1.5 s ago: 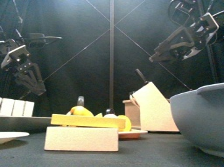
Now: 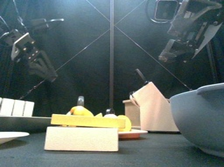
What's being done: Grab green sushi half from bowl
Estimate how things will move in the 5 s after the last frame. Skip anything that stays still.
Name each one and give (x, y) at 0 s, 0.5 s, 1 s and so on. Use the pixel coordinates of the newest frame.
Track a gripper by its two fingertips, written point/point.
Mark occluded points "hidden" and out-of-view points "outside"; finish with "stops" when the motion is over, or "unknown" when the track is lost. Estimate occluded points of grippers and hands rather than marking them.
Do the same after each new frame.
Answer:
left gripper: (57, 77)/(52, 81) (68, 56)/(64, 61) (66, 60)/(62, 65) (66, 61)/(61, 66) (65, 62)/(61, 67) (64, 63)/(60, 68) (64, 65)/(59, 69) (63, 66)/(58, 71) stops
right gripper: (162, 60)/(169, 33) (156, 52)/(155, 20) (141, 41)/(135, 11) (137, 29)/(133, 2) (130, 23)/(127, 6) (124, 17)/(121, 11) (123, 21)/(121, 18) (125, 30)/(123, 28) (141, 42)/(139, 40) (177, 68)/(173, 66) (194, 90)/(201, 89)

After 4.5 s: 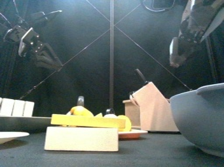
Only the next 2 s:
right gripper: (176, 67)/(172, 65) (193, 89)/(200, 88) (198, 99)/(209, 99) (200, 106)/(212, 106) (201, 112)/(215, 112)

